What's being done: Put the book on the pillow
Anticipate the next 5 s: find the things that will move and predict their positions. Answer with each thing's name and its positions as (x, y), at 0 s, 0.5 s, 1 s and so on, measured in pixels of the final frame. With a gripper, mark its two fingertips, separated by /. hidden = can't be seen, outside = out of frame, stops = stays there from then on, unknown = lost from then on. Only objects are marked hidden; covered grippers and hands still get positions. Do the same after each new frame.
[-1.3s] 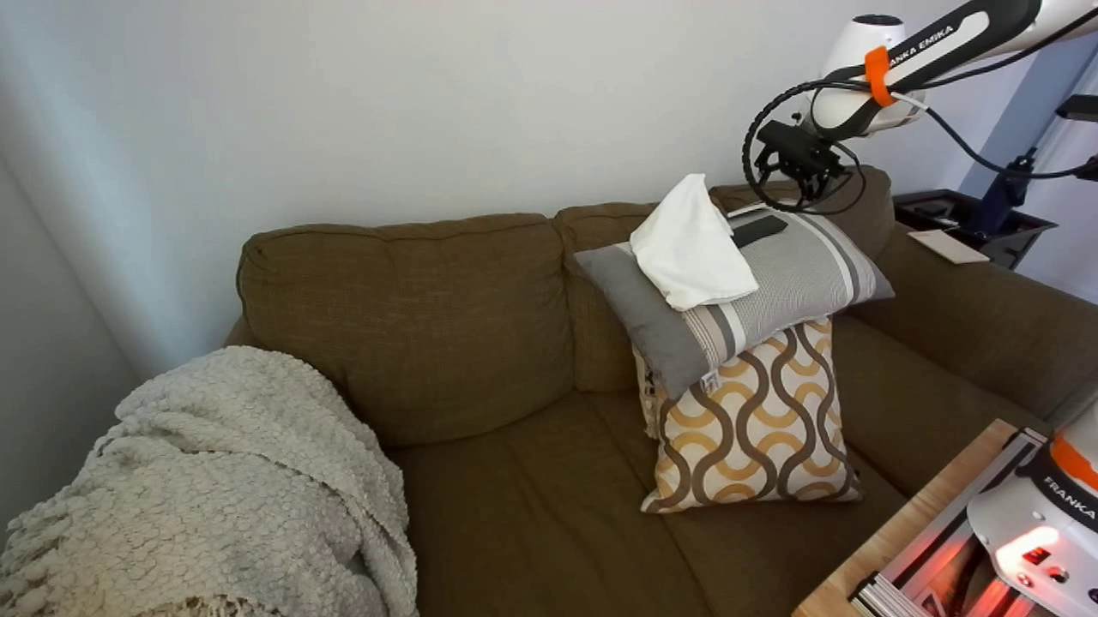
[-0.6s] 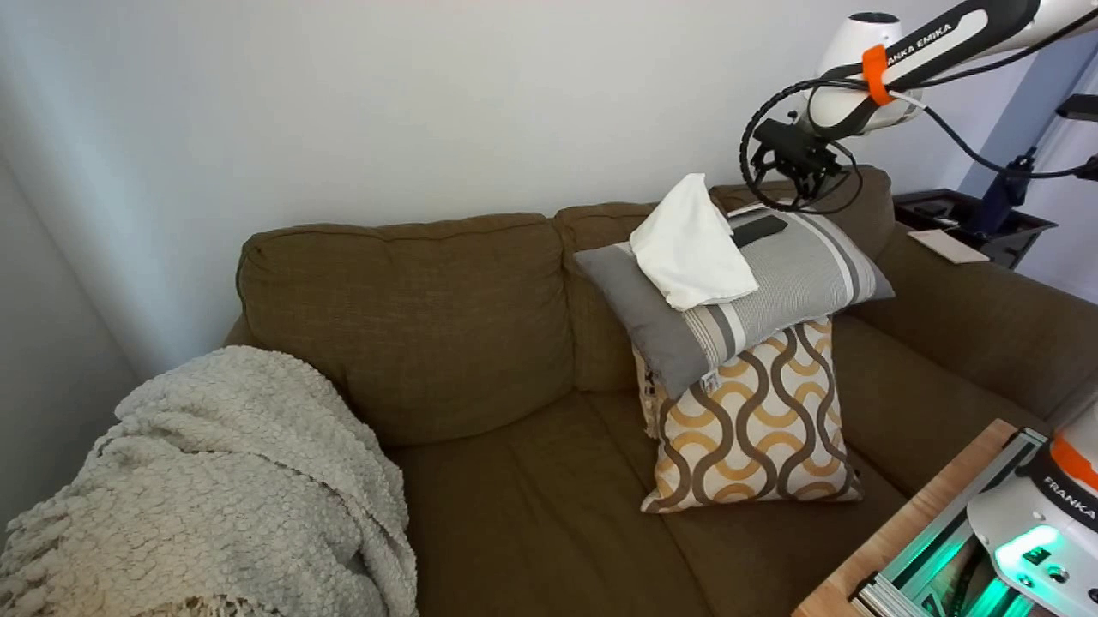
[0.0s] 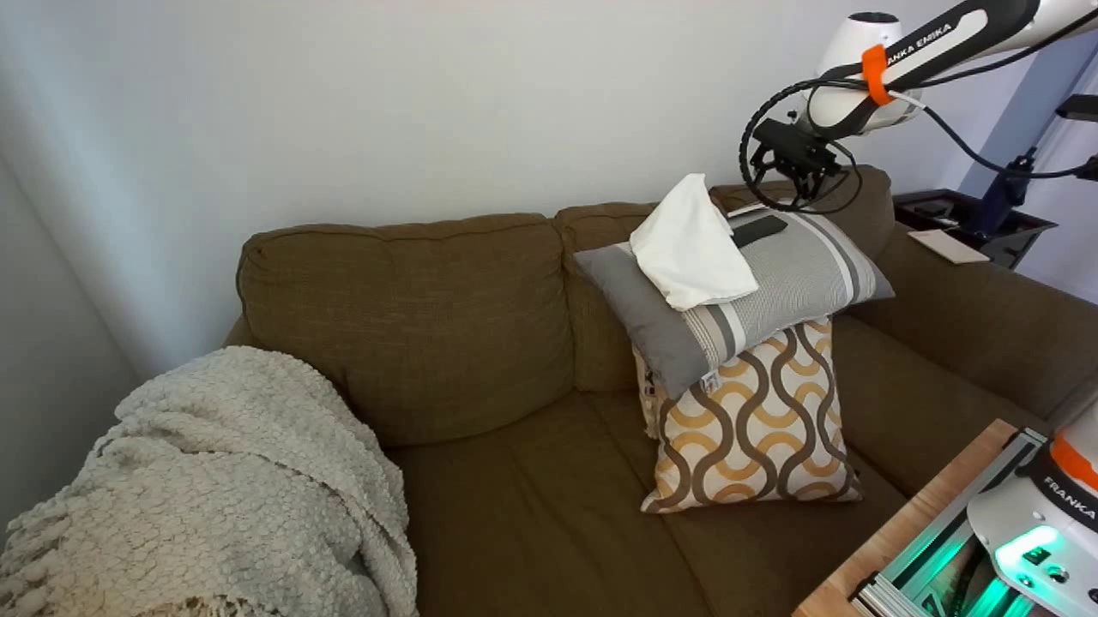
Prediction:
thin dark blue book: (727, 225) (727, 225) (727, 225) (727, 225) (727, 225) (728, 223) (730, 192) (732, 161) (751, 159) (772, 158) (789, 154)
gripper: (791, 209)/(756, 188) (788, 207)/(755, 185) (781, 207)/(750, 183) (766, 212)/(739, 186) (750, 215)/(726, 190) (736, 218)/(723, 204) (734, 205)/(732, 202) (758, 147)/(756, 143) (811, 108)/(810, 103) (831, 145)/(830, 141) (829, 145)/(828, 140)

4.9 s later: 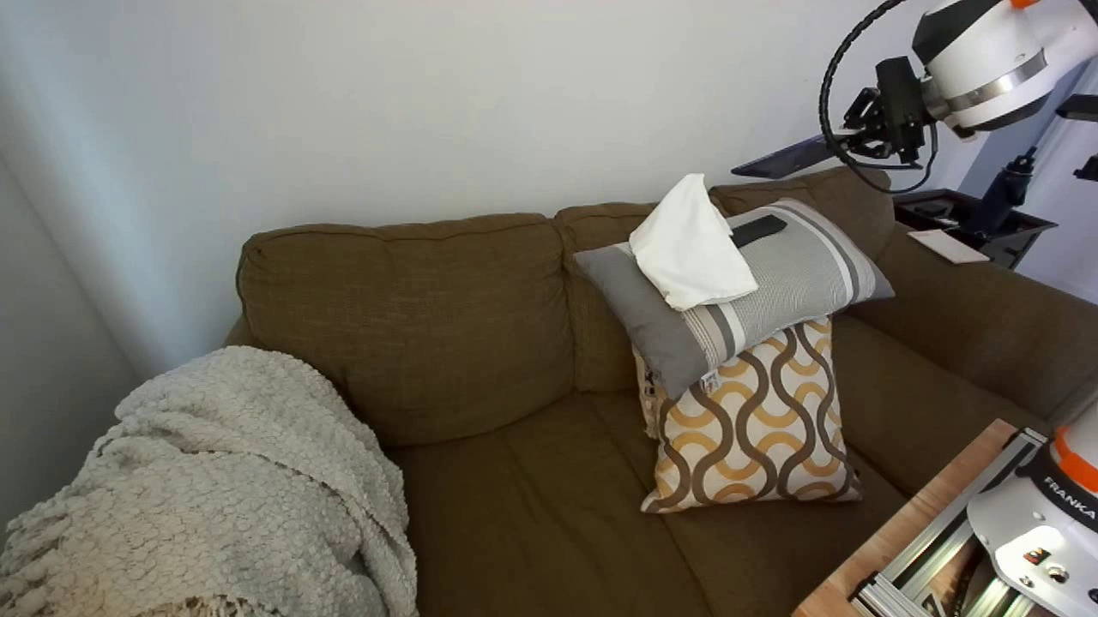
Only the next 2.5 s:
thin dark blue book: (789, 158) (792, 146) (795, 157) (789, 179) (777, 202) (770, 214)
gripper: (829, 148)/(829, 143) (832, 130)/(831, 125) (841, 154)/(840, 150) (815, 178)/(814, 174) (820, 199)/(818, 195) (824, 248)/(806, 230)

